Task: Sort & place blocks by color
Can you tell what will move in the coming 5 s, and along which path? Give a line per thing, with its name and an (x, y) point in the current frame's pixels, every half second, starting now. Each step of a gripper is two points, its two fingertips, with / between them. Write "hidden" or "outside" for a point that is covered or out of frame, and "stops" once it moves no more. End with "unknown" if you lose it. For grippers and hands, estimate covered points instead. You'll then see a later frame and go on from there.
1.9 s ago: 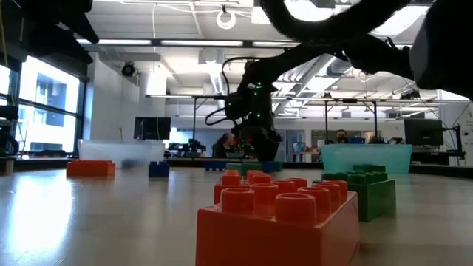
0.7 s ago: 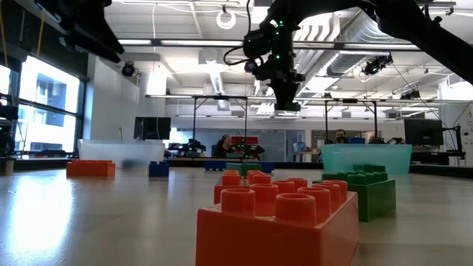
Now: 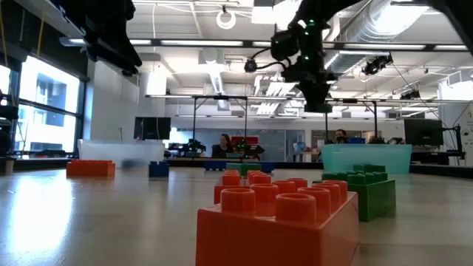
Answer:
green toy brick: (318, 109) (349, 136) (357, 146) (361, 150) (361, 151) (360, 150) (358, 150) hidden hidden hidden hidden
blue toy brick: (159, 169) (159, 169) (159, 169) (159, 169) (159, 169) (159, 169) (159, 169) (162, 169) (165, 169) (168, 169) (170, 169)
robot's left gripper: (138, 73)/(142, 67) (151, 83)/(161, 73) (156, 102)/(172, 90) (152, 120)/(173, 107) (158, 119)/(179, 107) (158, 128)/(179, 120) (164, 144)/(185, 138) (151, 147)/(173, 142) (144, 159)/(166, 156) (155, 162)/(176, 158) (160, 162)/(181, 157)
robot's right gripper: (313, 112)/(318, 111) (339, 136)/(344, 135) (357, 149)/(363, 148) (360, 150)/(368, 147) (359, 150)/(367, 146) (358, 150)/(365, 146) (355, 150)/(362, 146) (347, 149)/(355, 146) stops

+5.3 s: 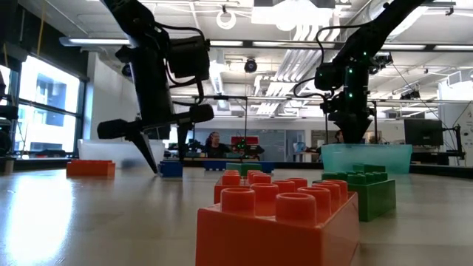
blue toy brick: (170, 169) (171, 161) (173, 146) (168, 118) (146, 122) (136, 140) (125, 158) (128, 163) stops
robot's left gripper: (160, 169)/(182, 164) (165, 170)/(176, 168) (175, 146)/(184, 143) (172, 108)/(179, 105) (140, 117)/(147, 116) (129, 121)/(136, 121) (126, 130)/(138, 129) (139, 114)/(151, 107) (142, 74)/(154, 60) (140, 67)/(151, 50) (139, 66)/(151, 50)
robot's right gripper: (349, 149)/(356, 146) (352, 150)/(359, 147) (353, 136)/(362, 136) (331, 103)/(344, 110) (308, 85)/(322, 97) (287, 60)/(300, 76) (288, 49)/(300, 69) (286, 18)/(289, 45) (314, 8)/(292, 40) (352, 65)/(305, 84) (386, 159)/(318, 157)

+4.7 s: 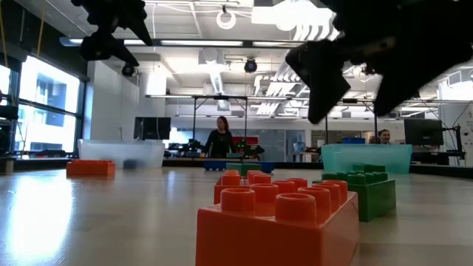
green toy brick: (356, 196) (356, 196) (345, 187) (313, 154) (271, 90) (289, 73) (327, 96) (342, 113) (350, 129) (354, 136) hidden
robot's left gripper: (139, 66)/(151, 50) (139, 67)/(151, 50) (139, 67)/(151, 51) (141, 68)/(152, 54) (143, 68)/(151, 57) (151, 62)/(158, 54) (166, 49)/(171, 43) (167, 56)/(172, 52) (189, 83)/(193, 81) (205, 110)/(208, 108) (220, 115)/(224, 113)
robot's right gripper: (375, 115)/(316, 122) (393, 185)/(322, 178) (377, 206)/(343, 201) (325, 160)/(310, 159) (268, 92)/(268, 93) (285, 74)/(290, 74) (324, 101)/(331, 101) (344, 124)/(353, 123) (349, 137)/(358, 136) (352, 139)/(362, 139) (349, 140)/(364, 139)

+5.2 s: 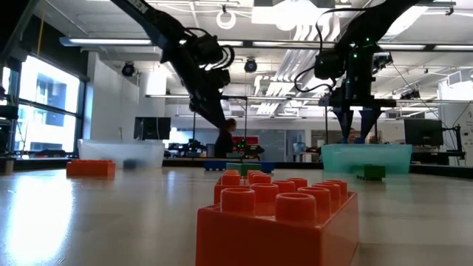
blue toy brick: (215, 166) (215, 166) (215, 166) (215, 166) (215, 166) (206, 147) (190, 117) (165, 120) (142, 131) (137, 150) (138, 163)
robot's left gripper: (218, 122)/(222, 121) (216, 137)/(219, 137) (213, 148)/(213, 149) (212, 154)/(212, 155) (212, 161)/(213, 163) (208, 151)/(208, 152) (193, 107)/(194, 107) (156, 117)/(158, 116) (136, 129)/(139, 129) (126, 128)/(133, 129) (129, 128)/(137, 128)
robot's right gripper: (347, 139)/(363, 139) (341, 138)/(357, 139) (335, 137)/(350, 139) (331, 136)/(346, 138) (328, 135)/(343, 138) (320, 118)/(334, 124) (313, 98)/(327, 107) (310, 93)/(325, 103) (310, 88)/(325, 100) (319, 75)/(334, 91) (364, 55)/(375, 78)

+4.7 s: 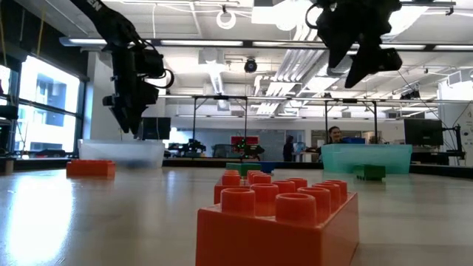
orange toy brick: hidden hidden hidden hidden hidden hidden hidden (355, 87) (261, 51) (233, 30) hidden
robot's left gripper: (126, 128)/(134, 130) (137, 119)/(144, 118) (151, 86)/(159, 77) (153, 73)/(161, 61) (153, 70)/(161, 57) (153, 70)/(161, 57) (155, 70)/(160, 58) (158, 68)/(158, 58) (158, 70)/(158, 63) (163, 69)/(162, 62) (186, 41)/(180, 25)
robot's right gripper: (332, 69)/(347, 87) (397, 55)/(407, 78) outside outside outside outside outside (357, 95)/(359, 105) (254, 55)/(261, 64) (230, 35)/(236, 43) (224, 8)/(228, 15)

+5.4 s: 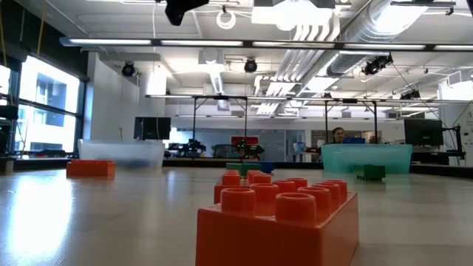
robot's left gripper: (206, 1)/outside outside outside outside outside (131, 5)/outside (61, 15)/outside outside outside outside outside
robot's right gripper: outside outside outside outside outside outside/(217, 5) outside/(227, 17) (221, 4)/(234, 23) (221, 3)/(233, 22) stops

